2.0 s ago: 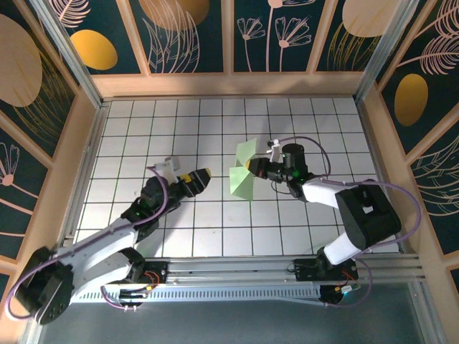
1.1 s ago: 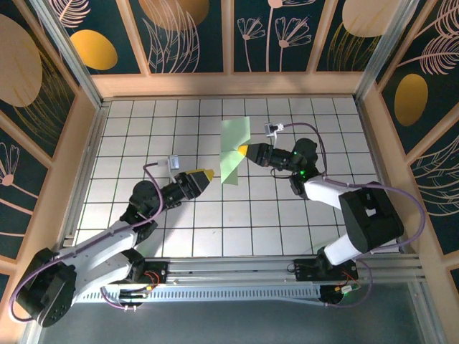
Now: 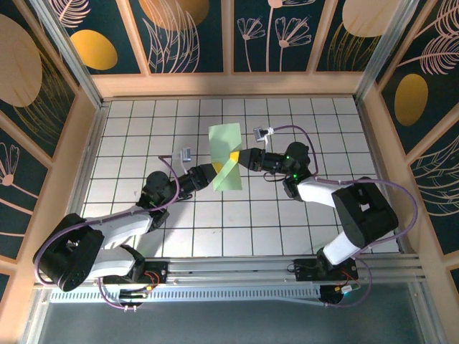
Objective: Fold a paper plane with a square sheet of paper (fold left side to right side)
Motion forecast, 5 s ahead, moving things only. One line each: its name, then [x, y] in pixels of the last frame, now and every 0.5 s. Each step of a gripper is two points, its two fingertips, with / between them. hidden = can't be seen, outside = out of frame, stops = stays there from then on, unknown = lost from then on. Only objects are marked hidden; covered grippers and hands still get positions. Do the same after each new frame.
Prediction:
light green paper sheet: [226, 156] [223, 157] [218, 159] [213, 165] [213, 179] [224, 188] [230, 190] stops
robot's left gripper: [220, 166]/[221, 166] [219, 166]/[219, 166] [209, 161]/[209, 161] [210, 172]/[210, 172] [215, 186]/[215, 186] [226, 193]/[227, 193] [235, 193]/[245, 194] [236, 182]/[256, 181] [203, 170]/[222, 164] [195, 180]/[213, 173] [197, 183]/[215, 176]
robot's right gripper: [231, 156]/[231, 156] [239, 151]/[243, 151] [266, 145]/[286, 148] [285, 149]/[309, 156] [292, 153]/[316, 161] [294, 155]/[317, 164] [289, 156]/[312, 164] [284, 158]/[306, 165] [264, 164]/[279, 169] [249, 182]/[252, 184] [243, 184]/[243, 184]

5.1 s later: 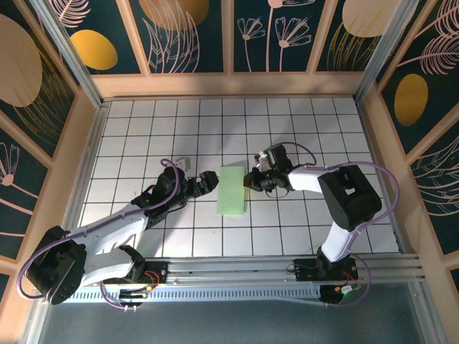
robot's left gripper: [197, 183]/[215, 177] [206, 189]/[221, 184] [215, 194]/[225, 190] [218, 194]/[225, 191] [220, 192]/[227, 189] [217, 196]/[222, 193] [219, 196]/[220, 195] [218, 194]/[218, 194] stops
robot's right gripper: [243, 185]/[243, 185] [243, 187]/[243, 187] [243, 187]/[243, 187] [243, 187]/[243, 187] [243, 187]/[243, 187] [243, 187]/[243, 187] [243, 187]/[243, 187] [242, 177]/[248, 178] [247, 179]/[261, 176] [232, 217]/[245, 205] [224, 217]/[237, 202]

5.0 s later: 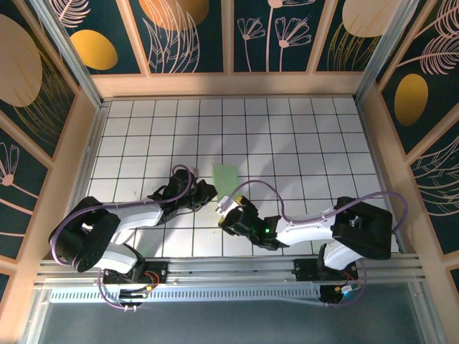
robot's left gripper: [217, 192]/[217, 192] [217, 193]/[217, 193] [213, 194]/[217, 190] [204, 183]/[208, 180] [221, 182]/[221, 182] [225, 186]/[225, 186] stops
robot's right gripper: [224, 217]/[238, 202] [220, 210]/[228, 200] [225, 205]/[225, 204] [229, 207]/[230, 207] [226, 212]/[226, 212] [227, 212]/[227, 212] [233, 208]/[233, 208] [240, 203]/[241, 203] stops

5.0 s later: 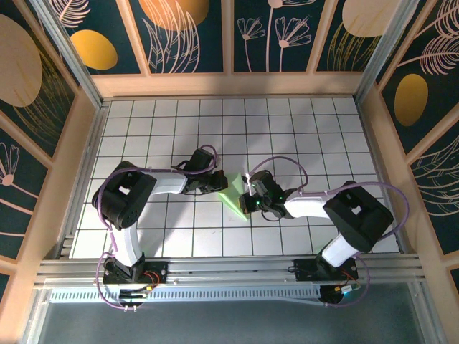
robot's left gripper: [226, 186]/[226, 186] [226, 186]/[227, 186] [221, 174]/[225, 173] [219, 189]/[220, 189] [232, 199]/[232, 199] [231, 200]/[231, 200] [230, 201]/[230, 201] stops
robot's right gripper: [241, 202]/[241, 202] [241, 202]/[241, 202] [241, 202]/[241, 202] [240, 202]/[240, 202] [240, 202]/[240, 202] [239, 202]/[239, 202] [239, 201]/[239, 201] [239, 201]/[239, 201] [238, 201]/[239, 201] [243, 195]/[248, 194] [236, 210]/[236, 210]

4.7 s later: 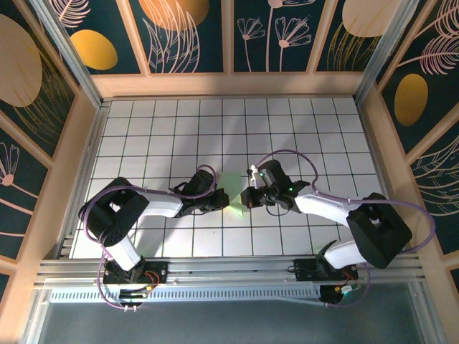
robot's right gripper: [241, 200]/[241, 200] [237, 213]/[237, 213] [238, 217]/[238, 217] [238, 217]/[239, 217] [239, 218]/[239, 218] [244, 218]/[244, 218] [238, 212]/[238, 212] stops

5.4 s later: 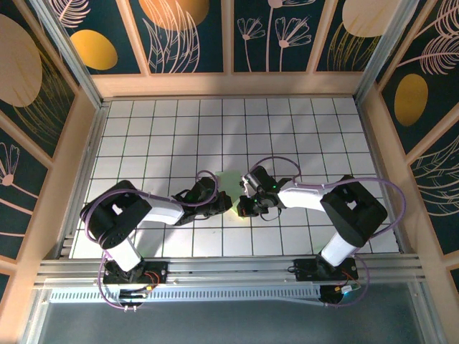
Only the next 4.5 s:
robot's left gripper: [230, 203]/[230, 203] [219, 194]/[220, 193] [206, 184]/[206, 184] [225, 194]/[225, 194] stops
robot's right gripper: [240, 214]/[240, 214] [240, 214]/[240, 214] [240, 214]/[240, 214] [240, 214]/[240, 214] [240, 214]/[240, 214] [240, 213]/[240, 213] [231, 207]/[231, 207] [228, 209]/[228, 209] [230, 209]/[230, 209] [234, 212]/[234, 212]

